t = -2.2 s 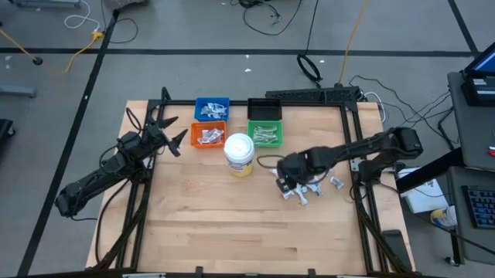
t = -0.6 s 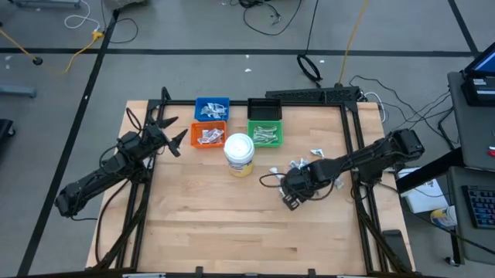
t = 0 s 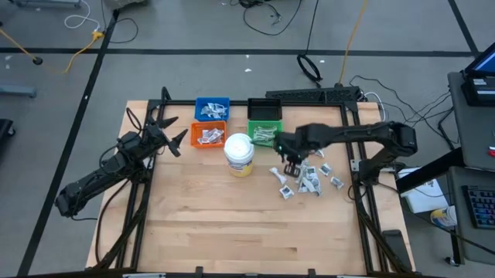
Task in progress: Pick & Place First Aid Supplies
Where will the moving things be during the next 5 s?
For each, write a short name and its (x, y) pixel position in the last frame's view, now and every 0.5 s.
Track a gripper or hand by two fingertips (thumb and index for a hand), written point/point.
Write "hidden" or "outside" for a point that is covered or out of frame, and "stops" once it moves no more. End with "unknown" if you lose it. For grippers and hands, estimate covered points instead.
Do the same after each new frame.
long white and green packet: (308, 184) (308, 184) (308, 184) (308, 184) (308, 184) (308, 184) (308, 184) hidden hidden (299, 167) (285, 150)
robot's right gripper: (290, 157)/(290, 157) (271, 135)/(271, 135) (267, 127)/(267, 127) (265, 129)/(266, 124) (280, 143)/(285, 139) (291, 165)/(296, 162) (304, 183)/(309, 180) (308, 188)/(313, 185) (309, 188)/(309, 188) (308, 169)/(308, 169) (295, 148)/(295, 148)

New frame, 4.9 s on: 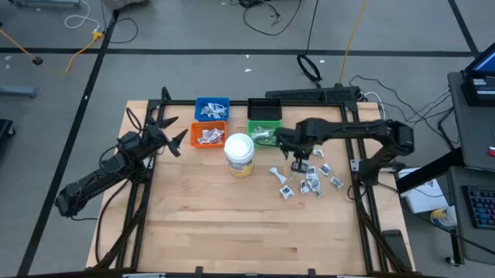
long white and green packet: (290, 154) (263, 137) stops
long white and green packet: (296, 171) (296, 171) (296, 171) (296, 171) (296, 171) hidden hidden hidden hidden hidden (262, 135)
robot's right gripper: (299, 152)/(299, 152) (274, 130)/(274, 130) (269, 128)/(269, 127) (272, 130)/(271, 124) (285, 155)/(282, 149) (295, 173)/(291, 168) (292, 172)/(291, 171) (291, 166)/(291, 166) (280, 156)/(280, 156) (267, 134)/(267, 134) (262, 128)/(262, 127)

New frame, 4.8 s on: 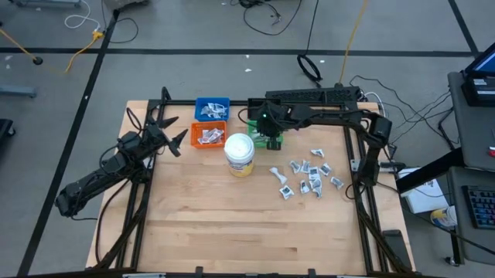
long white packet: (278, 175) (278, 175) (278, 175) hidden hidden hidden hidden (268, 151) (264, 142) (260, 136) (261, 136)
robot's right gripper: (263, 128)/(263, 128) (260, 129)/(261, 124) (263, 131)/(267, 128) (268, 154)/(273, 150) (272, 176)/(276, 171) (273, 178)/(275, 176) (277, 173)/(277, 173) (277, 157)/(277, 157) (268, 128)/(268, 128) (261, 128)/(261, 127) (263, 127)/(266, 119)

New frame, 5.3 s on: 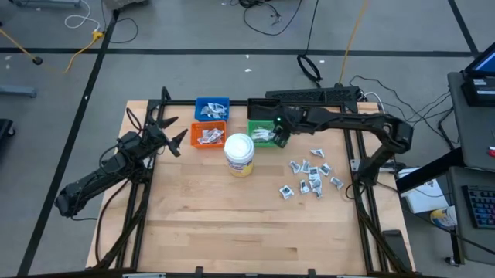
small white and black sachet: (317, 153) (317, 153) hidden hidden hidden hidden hidden (261, 110) (255, 110) stops
human hand: outside outside outside outside outside outside (292, 269)/(285, 255) (293, 268)/(286, 252) (296, 273)/(301, 263) outside outside
robot's right gripper: (278, 127)/(283, 120) (301, 141)/(306, 136) (310, 152)/(316, 148) (313, 151)/(314, 150) (306, 139)/(306, 139) (289, 116)/(289, 116) (267, 104)/(267, 104) (264, 106)/(264, 105) (267, 110)/(272, 102) (290, 134)/(298, 128) (315, 165)/(323, 159)

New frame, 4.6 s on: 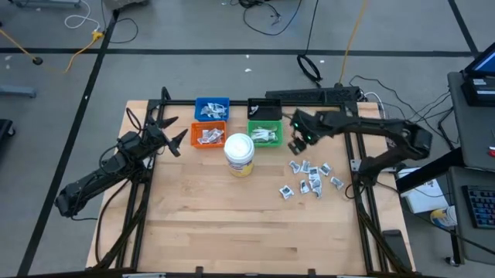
small white and black sachet: (336, 183) (336, 183) (336, 184) hidden hidden hidden hidden hidden hidden hidden (263, 114)
human hand: outside outside outside outside outside outside (283, 269)/(292, 264) (276, 262)/(283, 253) outside outside outside
robot's right gripper: (295, 141)/(304, 136) (318, 169)/(327, 163) (329, 182)/(337, 176) (332, 181)/(333, 180) (324, 161)/(324, 161) (298, 128)/(298, 128) (271, 106)/(271, 106) (263, 104)/(263, 104) (264, 109)/(266, 101) (267, 128)/(268, 118) (277, 165)/(278, 154)

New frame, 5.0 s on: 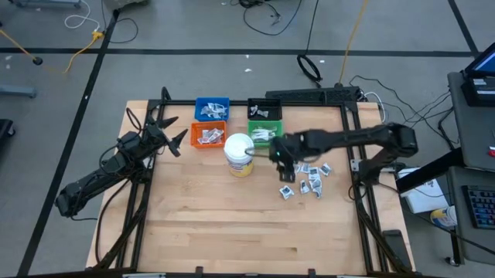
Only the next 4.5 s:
small white and black sachet: (286, 192) (286, 192) hidden hidden hidden hidden (260, 111) stops
human hand: outside outside outside outside outside outside (285, 263)/(281, 249) (291, 266)/(293, 252) (297, 270)/(304, 259) outside
robot's right gripper: (277, 165)/(278, 154) (283, 195)/(283, 184) (284, 197)/(284, 191) (285, 182)/(285, 182) (278, 149)/(278, 149) (267, 118)/(267, 118) (263, 108)/(263, 107) (263, 111)/(264, 104) (275, 109)/(281, 104) (297, 133)/(304, 129)

